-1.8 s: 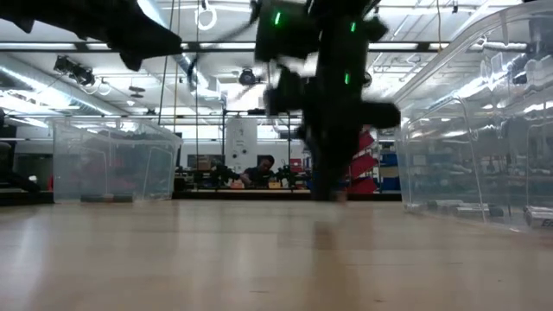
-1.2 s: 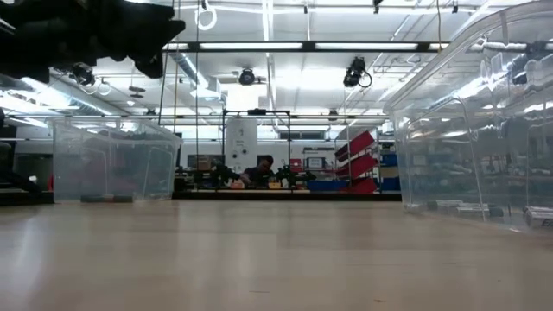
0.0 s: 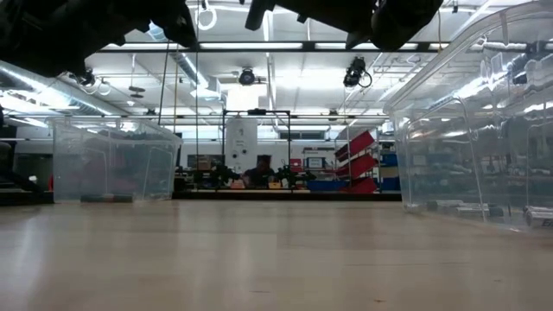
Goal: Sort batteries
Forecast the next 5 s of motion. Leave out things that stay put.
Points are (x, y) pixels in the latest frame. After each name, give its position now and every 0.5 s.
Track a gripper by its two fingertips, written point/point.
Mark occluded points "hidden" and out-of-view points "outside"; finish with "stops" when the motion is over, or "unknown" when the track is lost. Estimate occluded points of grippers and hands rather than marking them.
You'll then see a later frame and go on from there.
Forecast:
clear plastic bin: (484, 125) (484, 125) (484, 125) (484, 125) (484, 125) (484, 125) (484, 125) (484, 125) (462, 123) (441, 120) (436, 119)
silver Energizer battery: (543, 219) (543, 219) (543, 219) (543, 219) (543, 219) (543, 219) (543, 219) (543, 219) (499, 219) (456, 219) (448, 219)
silver Energizer battery: (540, 213) (540, 213) (540, 213) (540, 213) (540, 213) (540, 213) (540, 213) (540, 213) (499, 213) (458, 213) (449, 213)
silver Energizer battery: (480, 212) (480, 212) (480, 212) (480, 212) (480, 212) (480, 212) (480, 212) (480, 212) (432, 212) (385, 212) (376, 212)
silver Energizer battery: (445, 206) (445, 206) (445, 206) (445, 206) (445, 206) (445, 206) (445, 206) (445, 206) (407, 206) (368, 206) (360, 206)
silver Energizer battery: (475, 208) (475, 208) (475, 208) (475, 208) (475, 208) (475, 208) (475, 208) (475, 208) (434, 208) (394, 207) (385, 207)
robot's left gripper: outside outside (171, 65)/(171, 64) (127, 94)/(130, 93) (124, 95)/(134, 92) (182, 31)/(184, 21) (202, 41)/(205, 33) (207, 40)/(210, 32) stops
robot's right gripper: outside outside outside/(268, 1) outside/(276, 8) (278, 7)/(280, 15) (422, 48)/(424, 52) (545, 50)/(545, 50) outside outside (474, 135)/(474, 135) (515, 126)/(515, 126)

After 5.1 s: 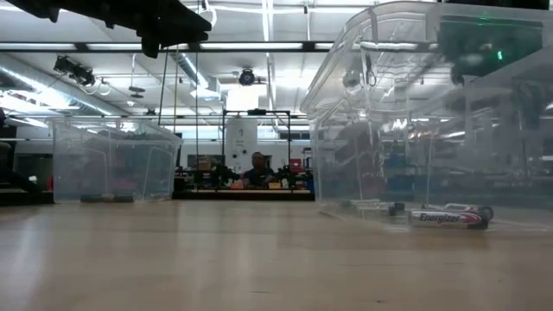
clear plastic bin: (436, 119) (436, 119) (436, 119) (436, 119) (436, 119) (430, 117) (399, 119) (378, 134) (376, 138) stops
silver Energizer battery: (448, 219) (448, 219) (448, 219) (448, 219) (448, 219) (449, 220) (485, 228) (471, 234) stops
silver Energizer battery: (449, 213) (449, 213) (449, 213) (449, 213) (449, 213) (446, 214) (425, 218) (401, 222) stops
silver Energizer battery: (469, 212) (469, 212) (469, 212) (469, 212) (469, 212) (465, 212) (469, 218) (483, 227) (498, 228) stops
silver Energizer battery: (376, 212) (376, 212) (376, 212) (376, 212) (376, 212) (371, 212) (355, 214) (291, 223) (252, 225) (246, 225) (246, 225)
silver Energizer battery: (360, 206) (360, 206) (360, 206) (360, 206) (360, 206) (353, 206) (311, 202) (258, 211) (248, 213) stops
silver Energizer battery: (385, 207) (385, 207) (385, 207) (385, 207) (385, 207) (379, 208) (353, 208) (309, 214) (300, 216) stops
robot's left gripper: (208, 36)/(211, 28) (208, 37)/(211, 30) (208, 36)/(210, 31) (205, 42)/(208, 39) (204, 42)/(208, 40) stops
robot's right gripper: (519, 141)/(519, 141) (533, 160)/(533, 160) (511, 173)/(511, 173) (514, 186)/(514, 186) (481, 188)/(481, 188) (514, 186)/(514, 186) outside outside outside outside outside

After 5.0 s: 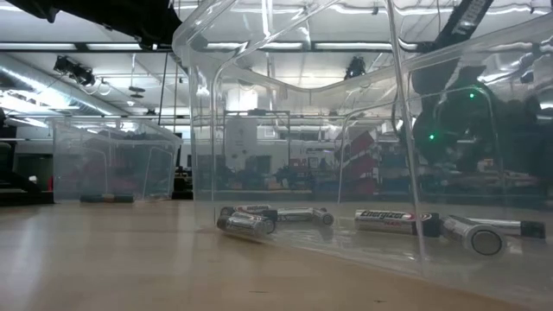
robot's left gripper: (203, 46)/(207, 44) (203, 46)/(207, 44) (204, 40)/(208, 38) (204, 40)/(208, 38) (204, 40)/(208, 38) (203, 44)/(207, 41) (181, 91)/(177, 82) (145, 121)/(139, 117) (151, 127)/(146, 125) (188, 138)/(183, 139) (211, 163)/(206, 167)
robot's right gripper: outside outside outside outside (523, 169)/(524, 169) (407, 189)/(407, 189) (349, 136)/(349, 136) (272, 90)/(272, 90) (231, 1)/(231, 1) (274, 40)/(274, 40) (306, 39)/(306, 39)

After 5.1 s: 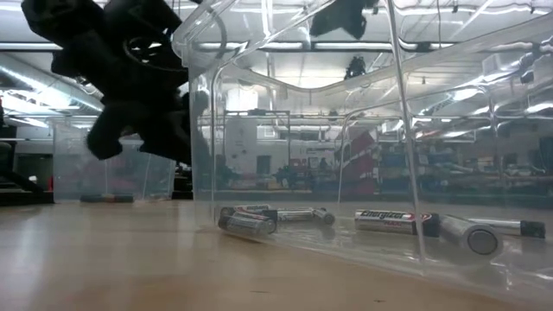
silver Energizer battery: (470, 236) (503, 238) (536, 240) stops
robot's left gripper: (215, 163)/(210, 167) (220, 178)/(215, 182) (219, 186)/(213, 191) (212, 188)/(204, 192) (213, 188)/(201, 193) (225, 197)/(204, 208) (213, 217)/(196, 225) (199, 208)/(197, 209) (210, 94)/(209, 94) (127, 88)/(128, 89) (115, 108)/(121, 112)
robot's right gripper: (313, 32)/(313, 32) outside outside outside outside outside outside outside outside (355, 10)/(355, 10) (359, 9)/(359, 9)

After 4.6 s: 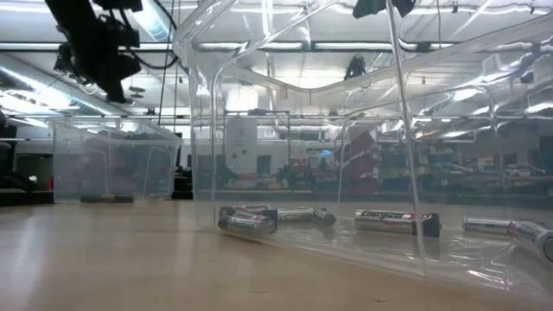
clear plastic bin: (376, 138) (376, 138) (376, 138) (378, 138) (387, 138) (416, 137) (434, 135) (437, 133) (447, 127) (451, 126) (472, 124)
silver Energizer battery: (536, 240) (536, 240) (536, 240) (537, 240) (541, 239) hidden hidden hidden (544, 236) (546, 236) hidden
silver Energizer battery: (397, 222) (397, 222) (397, 222) (400, 222) (410, 222) (445, 222) (475, 220) (499, 219) (523, 217) (524, 217) (546, 214)
silver Energizer battery: (504, 228) (504, 228) (504, 228) (506, 228) (517, 228) (528, 227) (492, 221) (512, 220) (531, 218) (533, 218) hidden
silver Energizer battery: (246, 225) (246, 225) (246, 225) (249, 224) (265, 222) (317, 217) (347, 215) (353, 215) (380, 213) (386, 213) (428, 212)
silver Energizer battery: (248, 213) (248, 213) (248, 213) (251, 213) (265, 213) (316, 211) (352, 210) (357, 210) (380, 208) (385, 208) (425, 207)
silver Energizer battery: (300, 216) (300, 216) (300, 216) (302, 216) (314, 215) (363, 214) (396, 213) (403, 213) (423, 213) (429, 213) (467, 213)
robot's left gripper: (119, 98)/(120, 99) (116, 108)/(123, 111) (166, 53)/(162, 45) (119, 16)/(119, 16) (191, 80)/(191, 80) (271, 114)/(271, 114) (283, 114)/(283, 114) (312, 156)/(312, 156) (335, 149)/(335, 149) (360, 144)/(360, 144) (402, 141)/(402, 141)
robot's right gripper: (357, 13)/(357, 13) (360, 6)/(360, 7) outside outside outside outside outside outside outside outside outside

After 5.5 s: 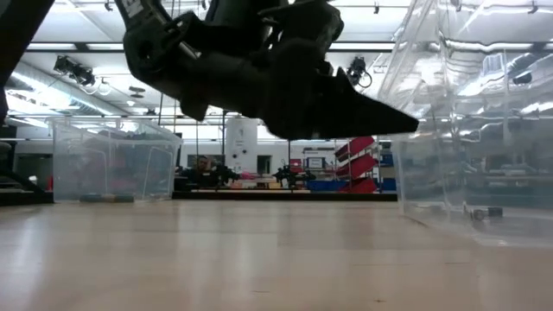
clear plastic bin: (473, 124) (479, 123) (480, 123) (487, 127) stops
silver Energizer battery: (429, 212) (438, 212) (441, 211) (448, 211) stops
silver Energizer battery: (427, 207) (435, 207) (439, 206) (448, 206) stops
silver Energizer battery: (476, 213) (486, 213) (484, 212) (489, 212) stops
robot's left gripper: (413, 121)/(413, 121) (420, 103)/(420, 103) (445, 105)/(445, 105) (488, 117)/(488, 117) (484, 119)/(484, 119) (462, 76)/(462, 76) (264, 13)/(264, 13) (189, 32)/(189, 32) (163, 57)/(163, 57) (144, 57)/(144, 57) (143, 83)/(143, 83)
robot's right gripper: outside outside outside outside outside outside outside outside outside outside (450, 32)/(450, 32)

